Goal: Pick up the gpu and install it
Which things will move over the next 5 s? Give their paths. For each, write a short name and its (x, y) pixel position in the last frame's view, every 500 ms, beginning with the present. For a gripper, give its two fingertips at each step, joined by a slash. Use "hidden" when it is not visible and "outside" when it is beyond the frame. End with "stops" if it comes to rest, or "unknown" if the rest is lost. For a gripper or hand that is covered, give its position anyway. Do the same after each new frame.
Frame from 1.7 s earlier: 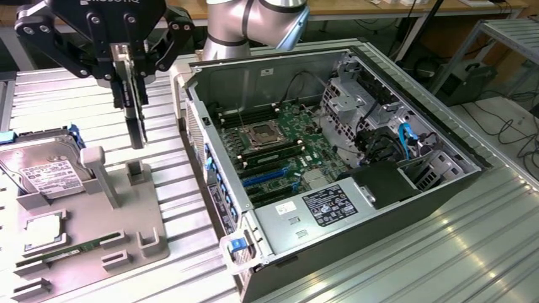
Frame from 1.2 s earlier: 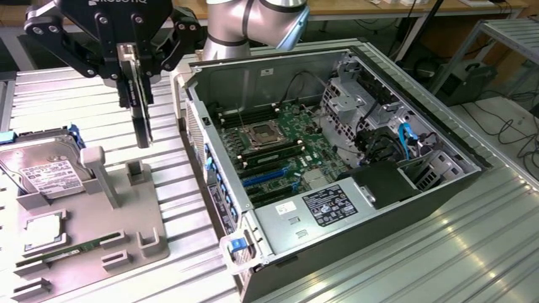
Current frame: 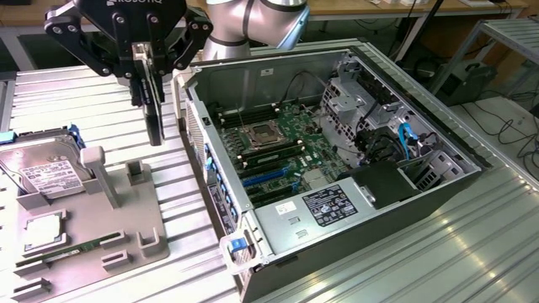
graphics card with black fan: (151, 100) (157, 100) (164, 99) (169, 98) (176, 98) (183, 97) (190, 96) (197, 95) (205, 94) (212, 93) (217, 92)
gripper: (157, 98)/(140, 100) (163, 97)/(146, 100) (168, 97)/(152, 99) (174, 96)/(158, 98) (182, 95)/(166, 97) (188, 94)/(172, 96) (195, 93)/(180, 95) (201, 92)/(186, 94) (206, 91)/(191, 93) (214, 90)/(199, 92) (219, 90)/(205, 91)

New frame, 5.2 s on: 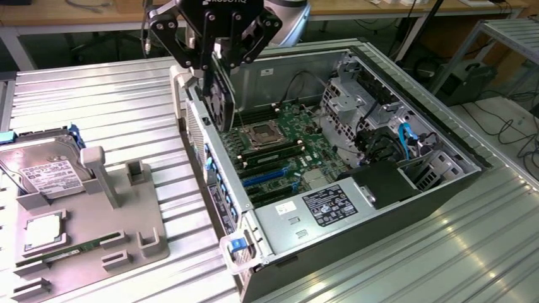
graphics card with black fan: (220, 92) (226, 91) (232, 91) (237, 90) (241, 89) (246, 89) (251, 88) (257, 88) (263, 87) (269, 87) (274, 87)
gripper: (221, 89)/(207, 91) (226, 88)/(213, 90) (231, 88)/(218, 89) (236, 87)/(223, 89) (241, 86)/(228, 88) (246, 86)/(233, 87) (251, 85)/(238, 87) (257, 84)/(245, 86) (264, 84)/(252, 85) (270, 85)/(258, 86) (275, 85)/(263, 87)

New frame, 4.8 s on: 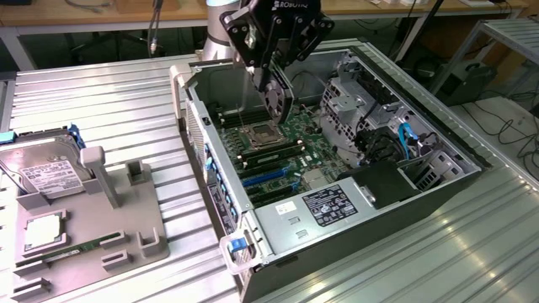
graphics card with black fan: (272, 87) (277, 86) (282, 86) (287, 85) (291, 85) (296, 84) (302, 83) (309, 82) (311, 82) stops
gripper: (273, 85)/(261, 87) (277, 85)/(265, 87) (282, 85)/(270, 87) (287, 85)/(276, 87) (292, 85)/(281, 88) (296, 85)/(285, 88) (299, 85)/(288, 88) (312, 84)/(301, 86) (316, 83)/(306, 85) stops

